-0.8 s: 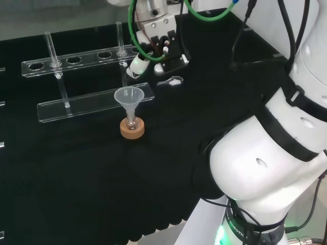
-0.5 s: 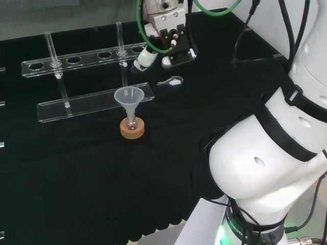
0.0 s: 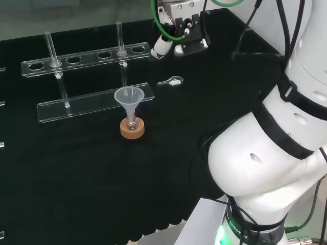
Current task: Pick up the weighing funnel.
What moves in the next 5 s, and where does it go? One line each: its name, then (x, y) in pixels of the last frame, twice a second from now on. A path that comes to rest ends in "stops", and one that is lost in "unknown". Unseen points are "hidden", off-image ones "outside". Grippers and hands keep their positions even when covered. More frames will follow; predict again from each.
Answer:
robot's hand: (158, 42) (170, 40) (173, 41) (176, 47) (179, 61) (181, 67) (182, 69) (180, 72) (176, 74) stops

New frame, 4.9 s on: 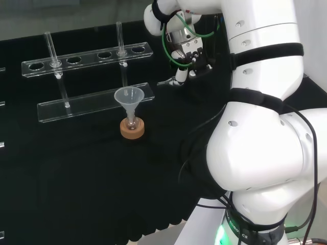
clear glass weighing funnel with white powder: (172, 81) (172, 81) (172, 81) (172, 81) (172, 80) (171, 80) (171, 79) (174, 77) (179, 73) (182, 68) (183, 65)
robot's hand: (176, 76) (178, 78) (177, 78) (177, 78) (177, 78) (177, 80) (178, 80) (182, 77) (188, 73) (191, 68) (193, 65)

